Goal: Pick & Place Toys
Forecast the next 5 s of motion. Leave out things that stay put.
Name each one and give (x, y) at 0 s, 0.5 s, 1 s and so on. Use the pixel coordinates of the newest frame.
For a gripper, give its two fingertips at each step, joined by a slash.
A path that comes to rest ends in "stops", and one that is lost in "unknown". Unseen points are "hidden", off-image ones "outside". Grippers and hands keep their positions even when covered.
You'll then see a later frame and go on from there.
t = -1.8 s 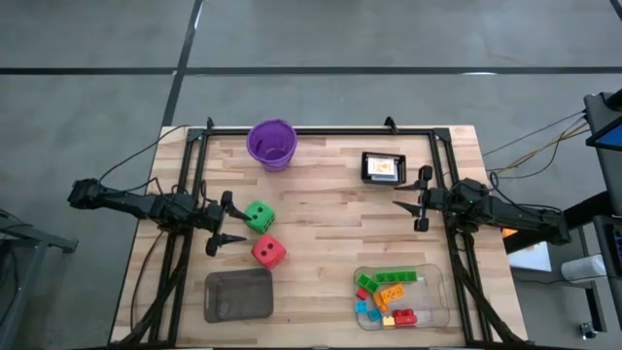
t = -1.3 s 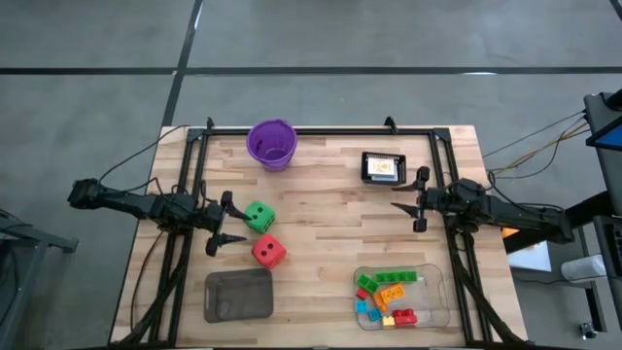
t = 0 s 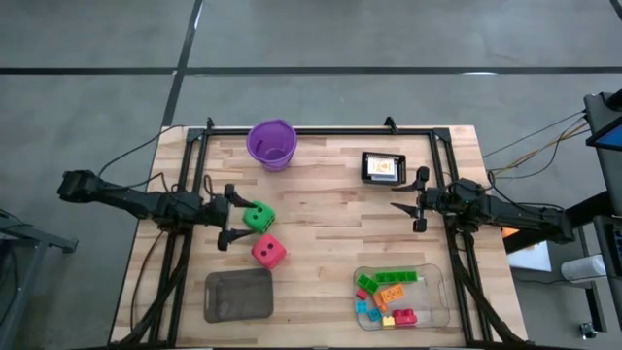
green foam die: (259, 217) (259, 217) (259, 215) (260, 214) (261, 212) (262, 211) (262, 210) (269, 204) (263, 216) (249, 251) (243, 282)
robot's left gripper: (258, 208)/(256, 232) (266, 202)/(266, 228) (259, 203)/(256, 227) (257, 201)/(255, 224) (256, 203)/(256, 219) (256, 207)/(256, 219) (256, 206)/(257, 216) (260, 202)/(261, 207) (252, 208)/(252, 213) (239, 245)/(237, 250) (232, 276)/(229, 280)

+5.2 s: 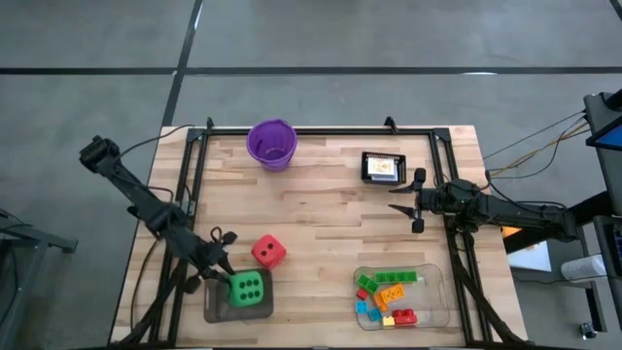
red foam die: (268, 252) (268, 252) (268, 252) (268, 252) (268, 252) (268, 252) (268, 252) (268, 252) (269, 250) (271, 243) (275, 232)
robot's left gripper: (236, 279)/(233, 283) (239, 280)/(236, 284) (245, 270)/(238, 284) (253, 252)/(248, 269) (262, 240)/(259, 256) (265, 231)/(264, 247) (263, 227)/(261, 251) (261, 223)/(258, 249) (262, 228)/(258, 254) (262, 216)/(261, 242) (264, 208)/(262, 234)

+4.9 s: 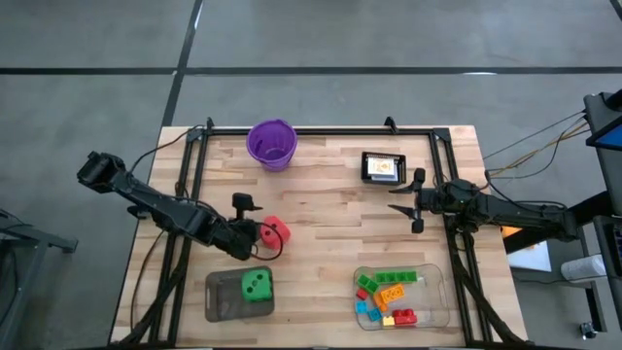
red foam die: (274, 232) (277, 231) (281, 230) (282, 229) (283, 227) (284, 228) (288, 235) (291, 241) stops
robot's left gripper: (262, 207)/(261, 232) (270, 214)/(266, 240) (275, 215)/(270, 241) (277, 215)/(272, 240) (280, 214)/(275, 239) (279, 219)/(277, 235) (279, 221)/(277, 234) (279, 221)/(278, 223) (284, 215)/(283, 233) (288, 225)/(290, 249) (291, 227)/(294, 252)

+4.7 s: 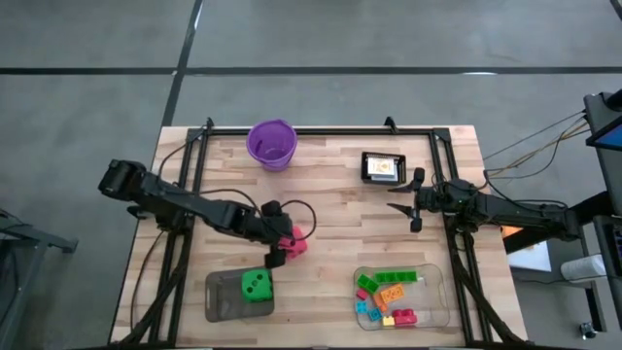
red foam die: (291, 241) (291, 241) (291, 241) (291, 242) (289, 244) (289, 242) (290, 236) (291, 234) (288, 229) (269, 239) (241, 260)
robot's left gripper: (290, 225)/(293, 251) (291, 227)/(293, 252) (289, 229)/(291, 249) (292, 242)/(292, 244) (292, 238)/(290, 259) (291, 232)/(292, 259) (287, 222)/(289, 247) (288, 225)/(290, 241) (291, 223)/(291, 236) (279, 223)/(280, 234) (239, 251)/(236, 264)

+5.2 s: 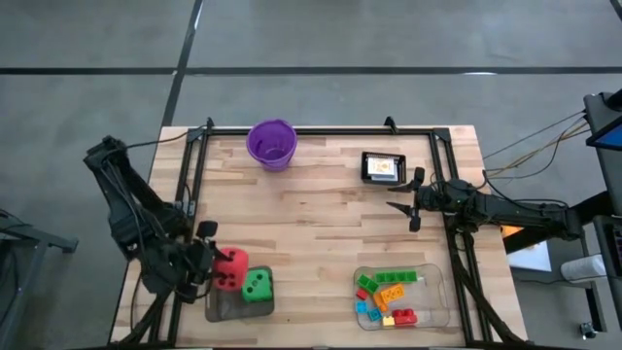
red foam die: (230, 268) (224, 284) (226, 284) stops
robot's left gripper: (232, 260)/(228, 273) (229, 275)/(226, 286) (231, 268)/(227, 288) (238, 268)/(232, 293) (245, 265)/(239, 291) (251, 266)/(241, 290) (249, 244)/(239, 267) (242, 223)/(234, 245) stops

